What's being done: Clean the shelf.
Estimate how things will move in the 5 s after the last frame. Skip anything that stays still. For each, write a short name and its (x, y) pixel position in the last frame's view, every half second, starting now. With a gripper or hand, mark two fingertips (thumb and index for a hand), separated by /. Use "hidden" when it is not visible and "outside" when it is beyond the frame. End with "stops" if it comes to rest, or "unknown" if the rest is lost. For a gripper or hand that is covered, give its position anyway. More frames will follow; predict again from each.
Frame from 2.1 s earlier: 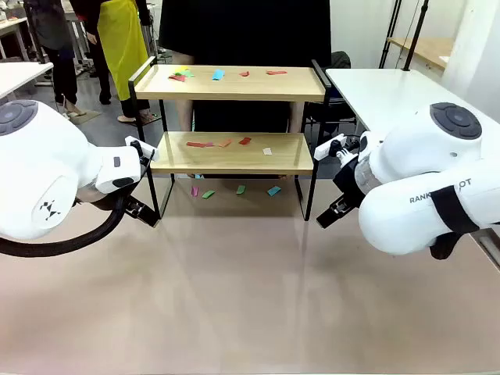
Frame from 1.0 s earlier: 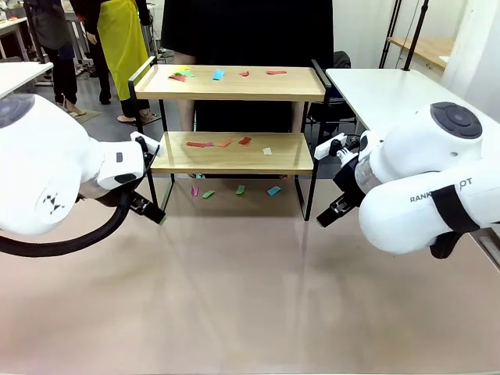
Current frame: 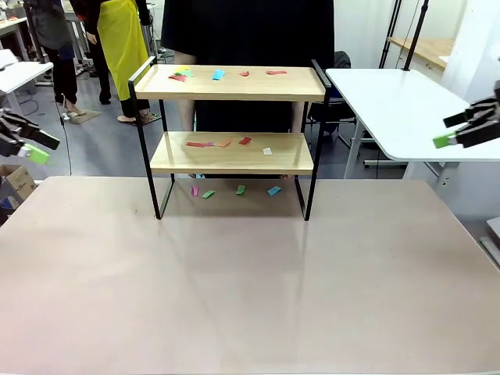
robot's left gripper: (47, 162)/(59, 147) (49, 168)/(62, 151) (40, 161)/(53, 147) (29, 154)/(45, 141) (31, 160)/(50, 145) (36, 164)/(55, 149) (31, 161)/(52, 145) (24, 150)/(47, 134) stops
robot's right gripper: (447, 126)/(438, 143) (448, 133)/(441, 148) (465, 116)/(462, 128) (469, 122)/(474, 130) (466, 126)/(471, 136) (464, 129)/(470, 139) (466, 126)/(473, 136) (470, 118)/(477, 129) stops

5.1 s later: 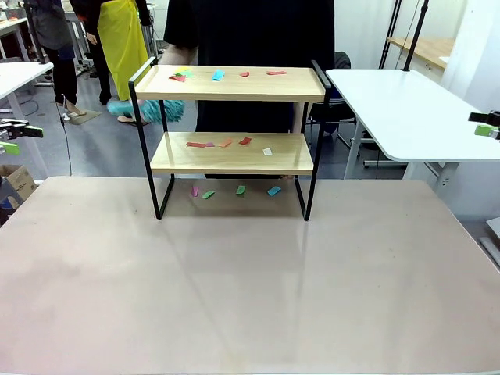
teal microfiber duster: (150, 109) (125, 99) (131, 108) (129, 109) (120, 103) (121, 103) (120, 103) stops
hand on the left: (141, 99)/(137, 123) (113, 89)/(118, 109) (118, 100)/(124, 117) (115, 103)/(123, 119) (106, 99)/(117, 115) (107, 99)/(118, 115) (106, 100)/(117, 116) (106, 101)/(117, 117) (105, 102)/(116, 118) stops
robot's left gripper: (23, 151)/(45, 134) (23, 151)/(45, 134) (23, 151)/(45, 134) (23, 151)/(45, 134) (15, 128)/(38, 113) (2, 73)/(17, 69) (36, 46)/(25, 51) (102, 95)/(74, 91) (92, 85)/(63, 82) (101, 110)/(72, 104) (108, 125)/(76, 117)

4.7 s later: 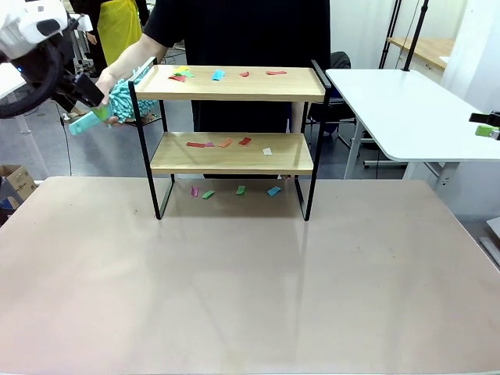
teal microfiber duster: (117, 105) (117, 105) (115, 105) (114, 105) (112, 111) (112, 114) (113, 115) (112, 115) (66, 91) (35, 133) (22, 178)
hand on the left: (103, 104)/(115, 120) (103, 105)/(114, 120) (101, 105)/(113, 120) (99, 105)/(111, 120) (94, 106)/(107, 129) outside outside outside outside outside outside
robot's left gripper: (107, 118)/(76, 110) (106, 127)/(72, 119) (96, 127)/(88, 125) (94, 127)/(83, 125) (88, 131)/(83, 130) (89, 133)/(84, 133) (89, 133)/(84, 133) (87, 133)/(82, 132) (8, 101)/(4, 99) outside outside

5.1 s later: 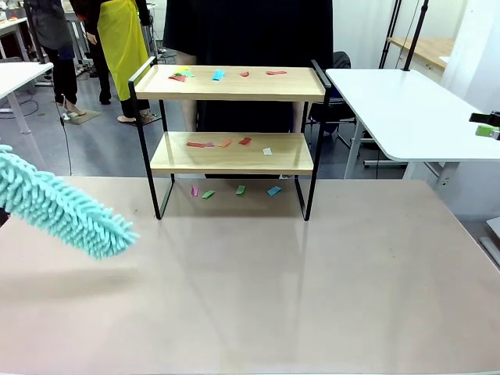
teal microfiber duster: (20, 187) (26, 199) (27, 203) (27, 204) (27, 204) (27, 204) (27, 204) (27, 204) (74, 207) (133, 211) (188, 219)
robot's left gripper: outside outside outside outside outside outside outside outside outside (33, 192)/(37, 188) (117, 229)/(116, 225)

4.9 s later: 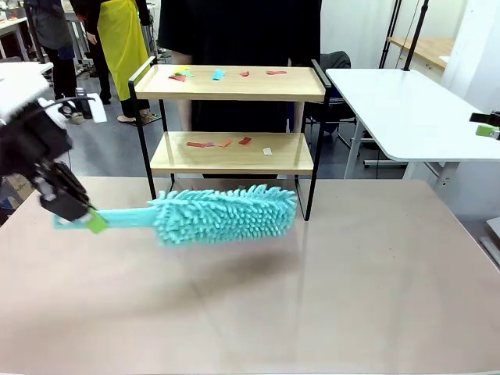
teal microfiber duster: (184, 217) (205, 225) (223, 228) (236, 221) (250, 215) (262, 212) (265, 209) (276, 199) (274, 197) (276, 197) (279, 198)
robot's left gripper: (105, 228)/(105, 225) (116, 231)/(115, 228) (157, 252)/(156, 249) (180, 241)/(177, 239) (205, 241)/(201, 240) (238, 245)/(234, 244) (248, 246)/(243, 246) (268, 234)/(263, 234) (263, 230)/(259, 231) (276, 235)/(271, 236) (287, 239)/(282, 240)

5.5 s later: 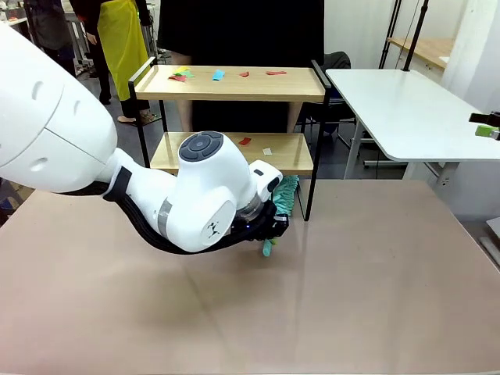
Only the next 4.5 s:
teal microfiber duster: (283, 200) (266, 199) (236, 198) (197, 200) (170, 197) (174, 197) (187, 200) (196, 205) (199, 210) (201, 213)
robot's left gripper: (278, 243)/(273, 243) (259, 243)/(254, 244) (227, 240)/(222, 240) (188, 245)/(182, 245) (156, 237)/(150, 237) (158, 237)/(152, 237) (173, 234)/(167, 233) (178, 232)/(173, 230) (166, 228)/(164, 226) (106, 233)/(106, 230)

